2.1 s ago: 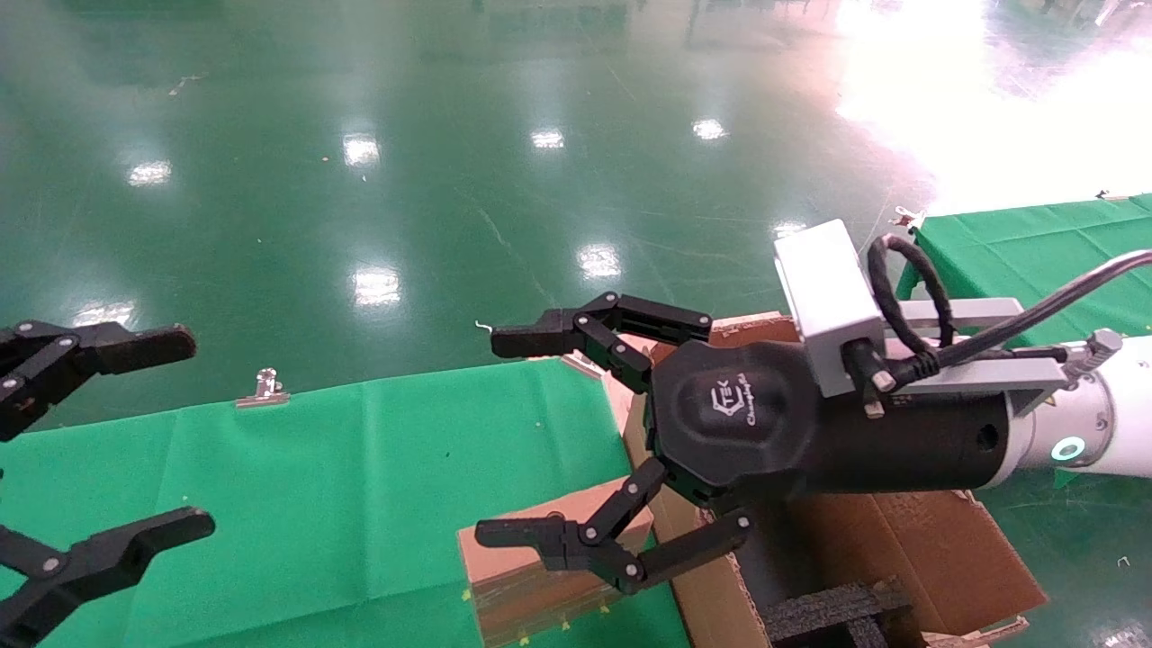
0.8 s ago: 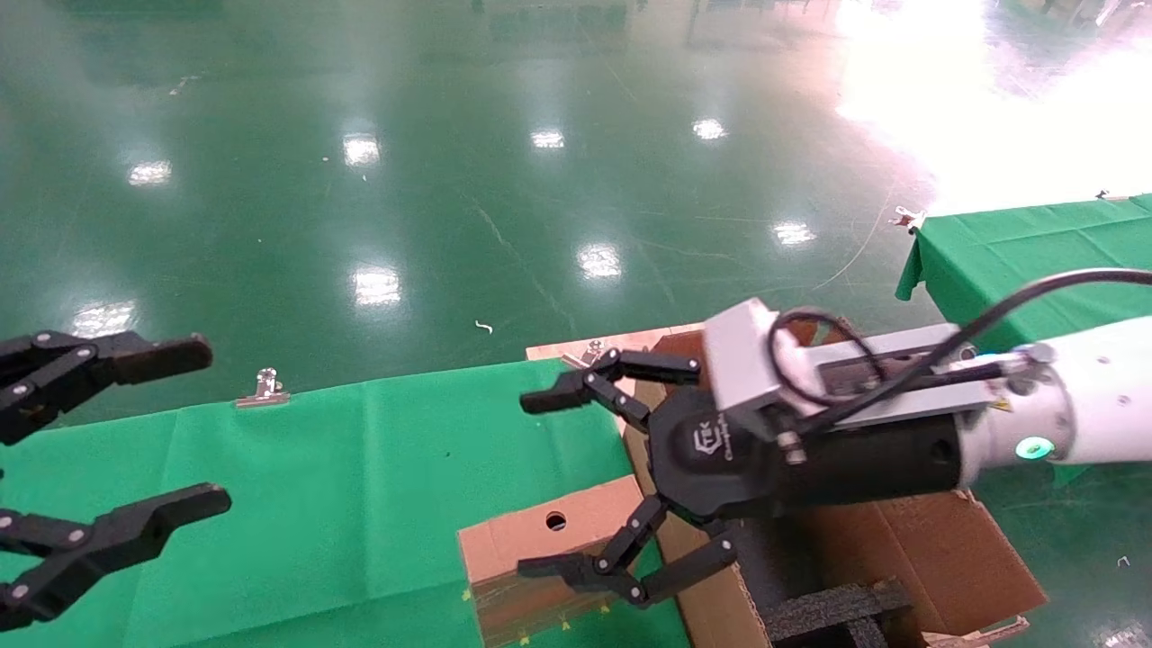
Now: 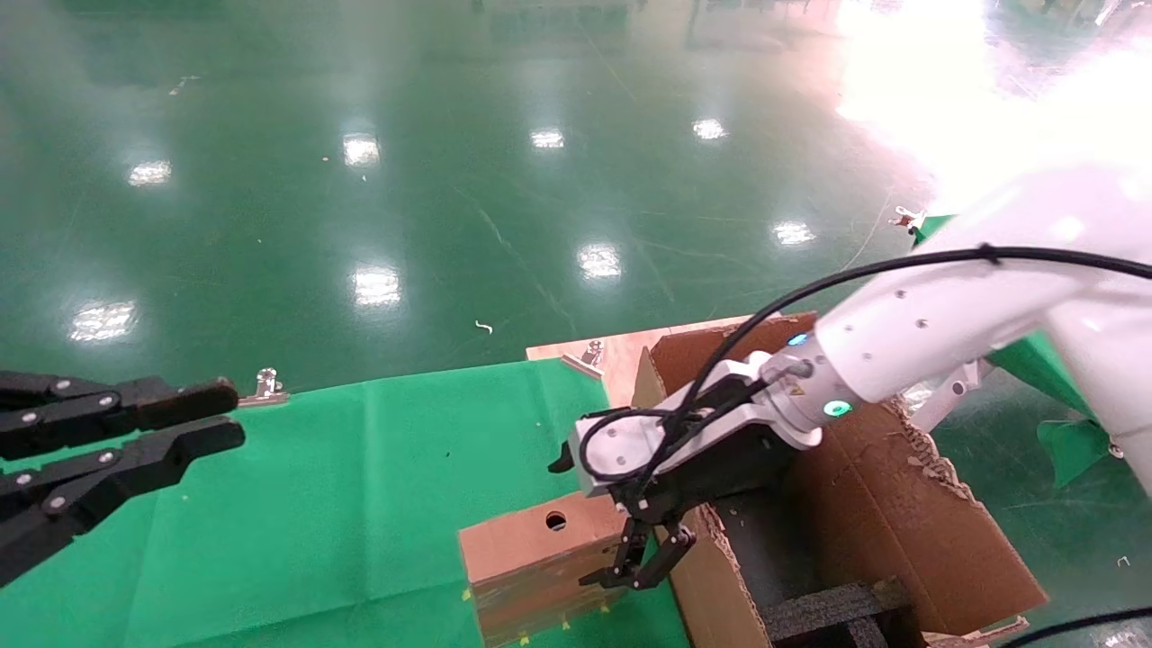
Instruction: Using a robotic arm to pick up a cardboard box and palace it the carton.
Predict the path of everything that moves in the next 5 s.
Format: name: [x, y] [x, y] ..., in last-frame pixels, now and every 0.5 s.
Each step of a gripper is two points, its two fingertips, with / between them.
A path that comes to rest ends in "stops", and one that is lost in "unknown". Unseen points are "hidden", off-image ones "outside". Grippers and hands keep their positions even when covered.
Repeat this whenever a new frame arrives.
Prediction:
small brown cardboard box: [554, 562] [554, 562] [554, 562] [554, 564] [552, 563] [595, 532] [709, 465] [824, 399] [871, 394] [854, 405] [872, 428]
robot's left gripper: [144, 447]/[136, 399] [145, 428]/[142, 415] [144, 441]/[138, 403] [134, 479]/[118, 376] [115, 511]/[94, 359] [109, 519]/[88, 355] stops
robot's right gripper: [581, 563]/[556, 475] [597, 561]/[562, 484] [598, 563]/[562, 490] [592, 559]/[563, 500] [581, 548]/[566, 517] [570, 461]/[561, 438] [610, 303]/[603, 277] [801, 302]/[798, 278] [903, 369]/[904, 346] [891, 386]/[901, 370] [885, 409]/[900, 398]

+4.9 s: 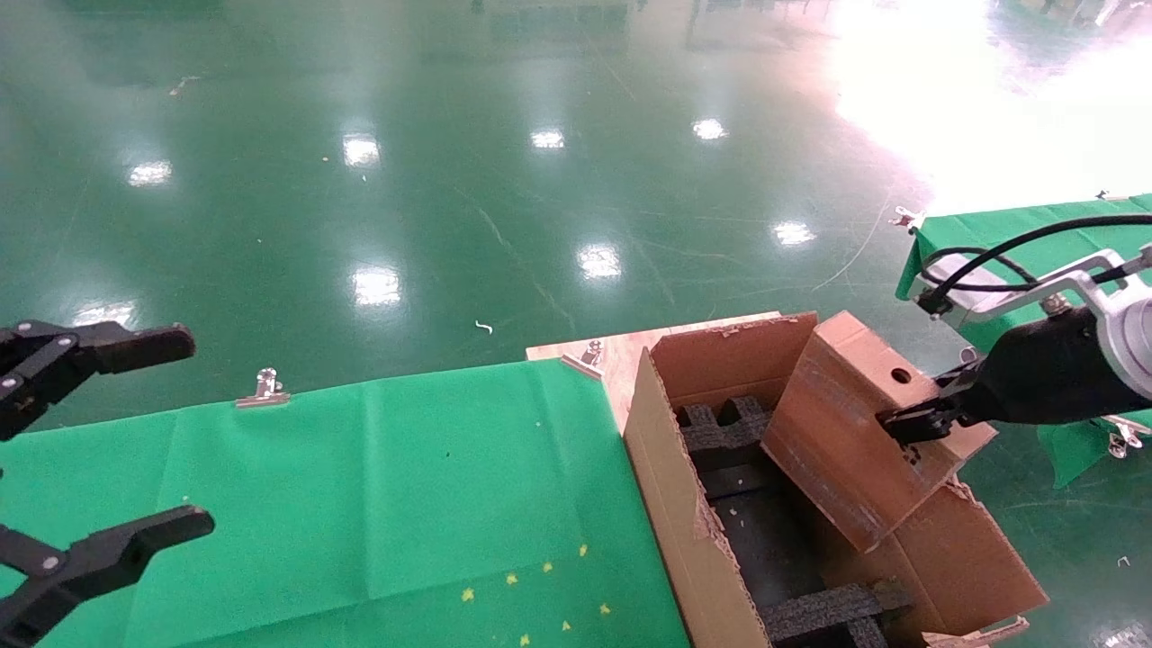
small brown cardboard box: [873, 428] [868, 428] [878, 432] [878, 452] [877, 470] [870, 481] [863, 491] [857, 502] [852, 509] [848, 511] [841, 513]
robot's right gripper: [887, 407]/[902, 395] [884, 410]/[900, 400] [886, 416]/[903, 408] [882, 435]/[900, 429] [879, 453]/[895, 448] [865, 466]/[879, 462] [857, 488]/[870, 483] [853, 509]/[865, 505] [848, 519]/[860, 515] [844, 521]/[858, 516] [837, 504]/[867, 494]

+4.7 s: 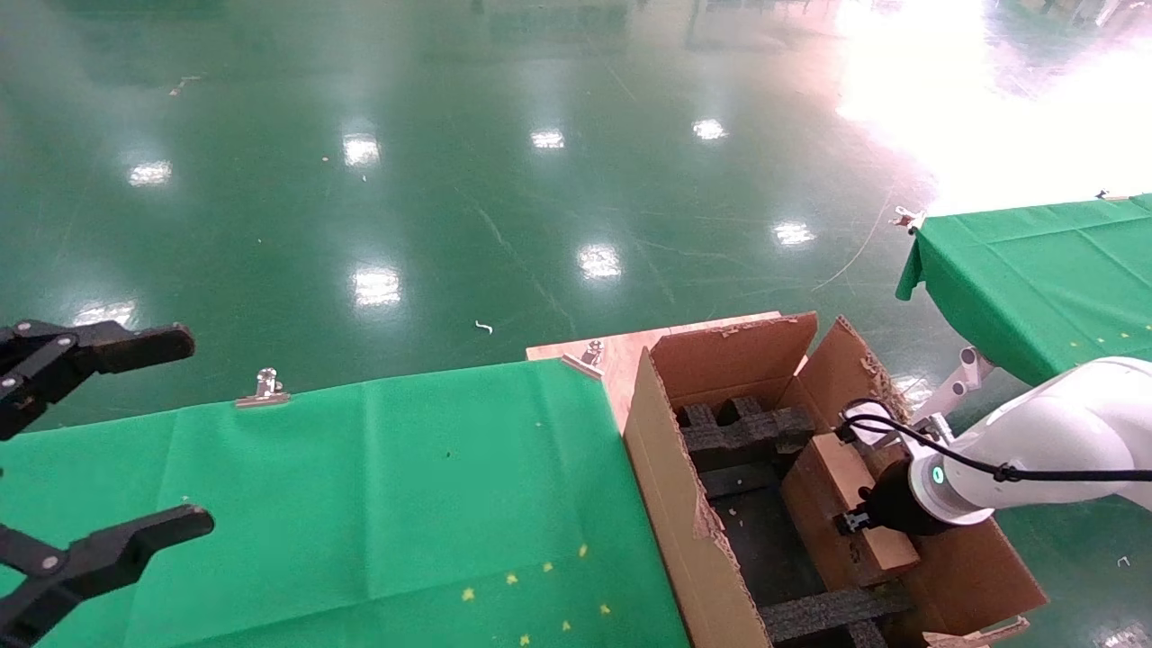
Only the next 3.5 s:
small brown cardboard box: [848, 511] [837, 515] [826, 518] stops
robot's right gripper: [842, 517]/[860, 511] [830, 479]/[869, 466] [757, 336]/[811, 313] [706, 273]/[764, 245] [656, 329]/[708, 296] [580, 395]/[624, 348] [514, 447]/[545, 374] [493, 486]/[505, 360]

